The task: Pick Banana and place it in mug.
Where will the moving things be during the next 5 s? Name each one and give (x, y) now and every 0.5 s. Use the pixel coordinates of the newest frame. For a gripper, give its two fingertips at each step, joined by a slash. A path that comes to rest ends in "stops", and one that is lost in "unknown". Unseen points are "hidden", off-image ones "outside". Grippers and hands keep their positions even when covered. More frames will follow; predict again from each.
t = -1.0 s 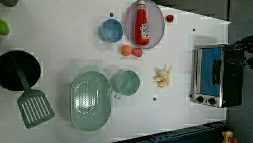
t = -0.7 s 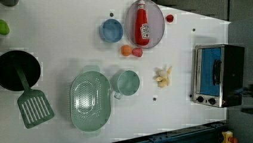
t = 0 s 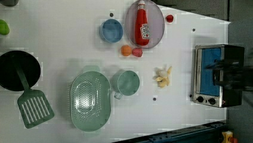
peeled toy banana: (163, 77) (163, 77) (163, 77) (162, 73) (166, 70) (201, 64) (215, 63) (162, 80) (144, 79) (130, 81) (126, 82)
black robot gripper: (206, 68)/(215, 83) (173, 73)/(185, 81) (160, 73)/(172, 79) (158, 73)/(166, 77) (161, 72)/(167, 75) (193, 68)/(200, 74) (205, 68)/(213, 76) (154, 84)/(161, 90) (137, 81)/(144, 88) (135, 77)/(148, 88) (164, 75)/(176, 89)

